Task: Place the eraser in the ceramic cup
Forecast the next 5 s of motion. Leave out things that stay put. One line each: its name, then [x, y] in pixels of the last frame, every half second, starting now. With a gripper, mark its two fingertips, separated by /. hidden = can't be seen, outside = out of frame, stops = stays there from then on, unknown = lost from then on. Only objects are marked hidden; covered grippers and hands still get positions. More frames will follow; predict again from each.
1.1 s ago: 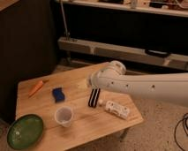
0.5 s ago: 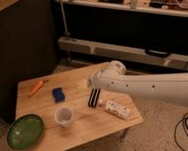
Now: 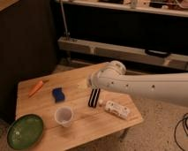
black striped eraser: [94, 97] [94, 97] [94, 97] [94, 97] [94, 97] [94, 97] [94, 97] [94, 96] [93, 96] [88, 91] [77, 86]
robot's right gripper: [79, 85]/[97, 80] [79, 85]/[97, 80] [79, 85]/[97, 79] [83, 78]/[102, 75] [87, 80]/[104, 79] [83, 89]/[100, 88] [84, 90]/[101, 89] [87, 90]/[99, 90] [91, 90]/[94, 90] [89, 85]/[90, 85] [81, 77]/[82, 76]

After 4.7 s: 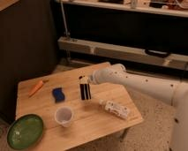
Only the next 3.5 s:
black striped eraser: [85, 88] [73, 84] [67, 89] [61, 94] [60, 99] [61, 104] [59, 106] [59, 106]
robot's right gripper: [87, 82]/[88, 82] [75, 76]/[75, 75] [62, 80]/[62, 79] [61, 82]/[61, 81] [58, 93]/[58, 92] [59, 97]/[59, 95] [58, 106]/[57, 92] [59, 110]/[56, 90]

